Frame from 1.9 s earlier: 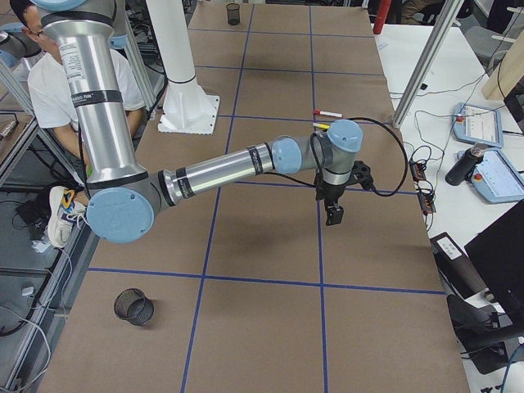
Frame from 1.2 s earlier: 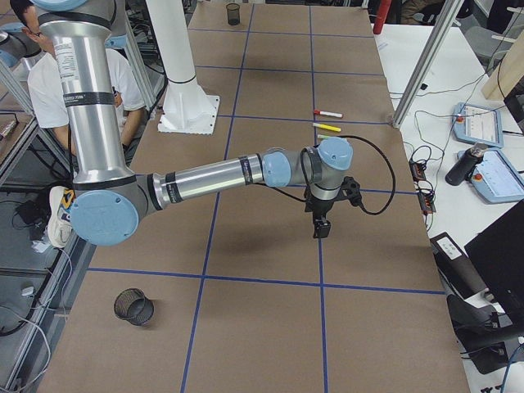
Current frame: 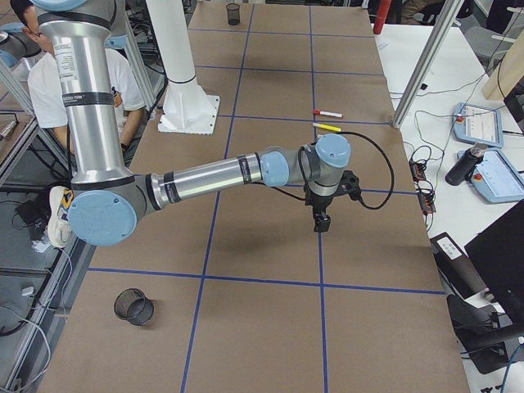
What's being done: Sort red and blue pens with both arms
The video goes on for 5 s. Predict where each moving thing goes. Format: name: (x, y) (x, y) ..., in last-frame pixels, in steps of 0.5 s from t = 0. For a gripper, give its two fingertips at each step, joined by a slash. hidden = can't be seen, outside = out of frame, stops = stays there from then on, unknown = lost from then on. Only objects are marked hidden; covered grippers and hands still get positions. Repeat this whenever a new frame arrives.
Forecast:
robot's left gripper: (293, 1)/(294, 6) (293, 2)/(293, 6) (295, 4)/(295, 8) (303, 17)/(303, 21) (315, 44)/(315, 50) (326, 78)/(324, 86) (325, 96)/(322, 104) (324, 104)/(321, 111) (321, 108)/(319, 115) (320, 111)/(317, 117) (317, 114)/(316, 118)
robot's right gripper: (308, 206)/(317, 229) (309, 203)/(318, 226) (309, 196)/(318, 220) (309, 197)/(318, 220) (309, 194)/(317, 217) (308, 192)/(316, 215) (306, 190)/(314, 212) (305, 187)/(312, 209) stops

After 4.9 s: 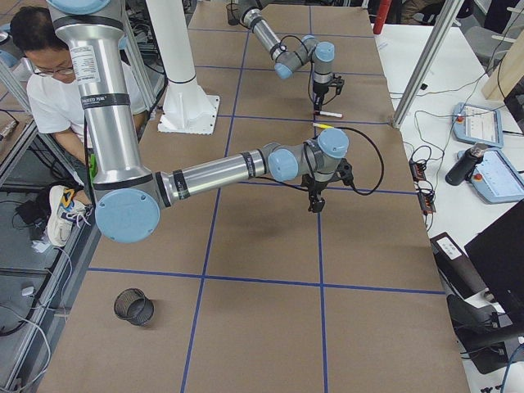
white pen with red cap: (327, 114) (333, 108) (335, 86) (327, 60) (317, 32) (309, 17) (301, 4) hidden hidden hidden hidden
robot's left gripper: (318, 113)/(316, 118) (321, 110)/(320, 112) (324, 91)/(323, 92) (315, 64)/(315, 66) (305, 39)/(305, 40) (296, 23)/(296, 24) (287, 12)/(287, 13) (279, 1)/(279, 2) outside/(272, 1) outside/(271, 0) (265, 0)/(264, 1)
robot's right gripper: (304, 187)/(311, 209) (306, 183)/(313, 205) (310, 163)/(315, 183) (309, 149)/(314, 167) (312, 144)/(314, 161) (318, 139)/(320, 154) (322, 138)/(322, 151) (322, 140)/(322, 152) (320, 142)/(320, 153) (319, 146)/(319, 153) (321, 147)/(321, 150)

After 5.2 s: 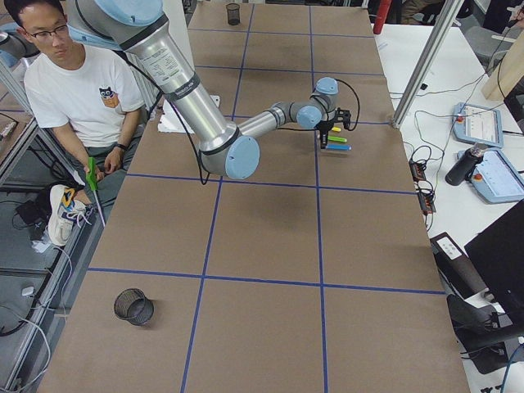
blue pen: (336, 147) (337, 138) (339, 131) (337, 128) (335, 126) (330, 132) (325, 140) (319, 157) (312, 175) (302, 200) (291, 224)
robot's left gripper: (260, 1)/(260, 2) outside outside outside outside outside (220, 1)/(221, 2) (221, 2)/(222, 4) (234, 2)/(237, 6) outside/(260, 4) outside/(286, 1)
robot's right gripper: (324, 145)/(324, 147) (328, 135)/(328, 138) (325, 130)/(325, 133) (322, 124)/(322, 127) (320, 124)/(320, 127) (318, 127)/(317, 130) (308, 136)/(307, 140) (300, 152)/(299, 156) (295, 170)/(294, 174) (287, 194)/(286, 198) (274, 221)/(274, 226)

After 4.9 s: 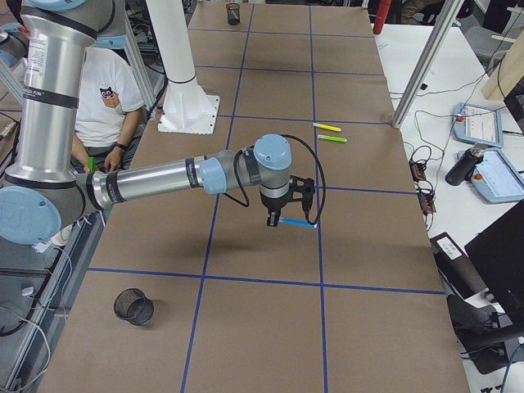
blue pen: (294, 222) (274, 241) (252, 259) (213, 267) (179, 274) hidden hidden hidden (121, 307) (136, 303) (135, 304)
robot's left gripper: outside/(283, 1) outside/(302, 2) (312, 1)/(314, 5) (315, 0)/(316, 4) outside/(315, 2) outside/(315, 2) outside/(316, 2) outside/(316, 2) outside/(316, 1) outside/(315, 2) (310, 1)/(311, 5)
robot's right gripper: (276, 218)/(275, 223) (260, 240)/(259, 245) (231, 251)/(230, 256) (190, 253)/(189, 258) (153, 263)/(151, 268) (127, 272)/(125, 277) (108, 280)/(105, 286) (102, 289)/(99, 295) (110, 297)/(106, 305) (143, 287)/(132, 315) (195, 286)/(190, 317)

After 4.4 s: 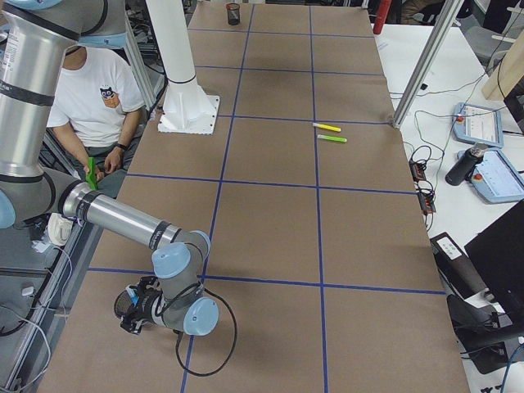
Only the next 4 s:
robot's left gripper: outside/(315, 2) (312, 1)/(313, 4) (305, 3)/(307, 7) (302, 0)/(303, 7) (297, 2)/(296, 9) stops
robot's right gripper: (133, 289)/(123, 311) (181, 288)/(176, 319) (247, 274)/(246, 305) (299, 246)/(300, 275) (316, 215)/(320, 240) (314, 205)/(319, 229) stops

